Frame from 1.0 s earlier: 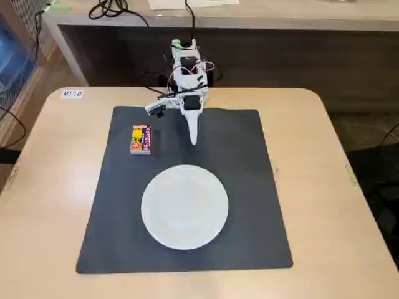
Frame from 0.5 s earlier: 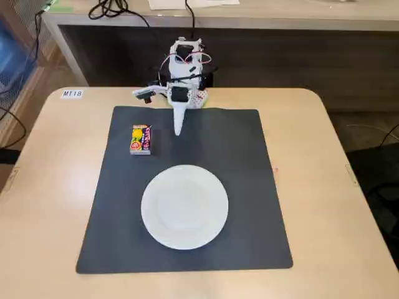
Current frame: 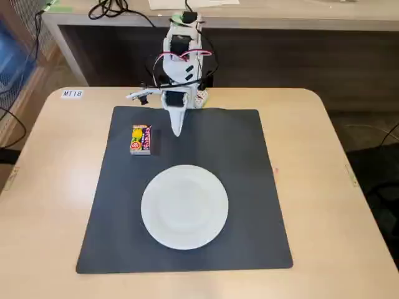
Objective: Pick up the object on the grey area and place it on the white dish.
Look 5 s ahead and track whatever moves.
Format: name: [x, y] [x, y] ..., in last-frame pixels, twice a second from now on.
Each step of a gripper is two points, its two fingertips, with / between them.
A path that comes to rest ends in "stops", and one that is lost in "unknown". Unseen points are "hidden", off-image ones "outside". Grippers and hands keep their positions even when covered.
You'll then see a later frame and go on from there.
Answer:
colorful candy box: [141, 140] [141, 140] [141, 140] [141, 140] [141, 140] [141, 140] [142, 146] [151, 167] [170, 194] [184, 208] [189, 213]
white robot gripper: [177, 136]/[178, 133] [156, 128]/[159, 127] [127, 121]/[150, 121] [113, 125]/[154, 128] [120, 133]/[157, 133] [127, 136]/[154, 136] [131, 145]/[152, 142] [141, 169]/[156, 161] [163, 198]/[169, 185] [179, 216]/[181, 199] [187, 223]/[186, 205]

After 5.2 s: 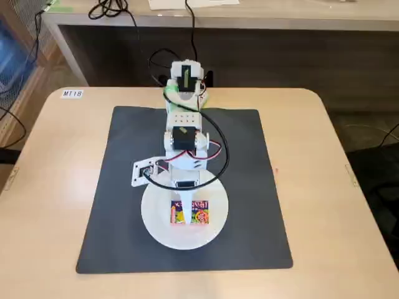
white robot gripper: [188, 224]/[186, 205] [186, 150]/[186, 147] [189, 130]/[189, 128] [187, 144]/[187, 142] [186, 144]/[186, 142] [183, 144]/[183, 142] [178, 143]/[179, 141] [181, 143]/[181, 141] [187, 144]/[187, 142] stops

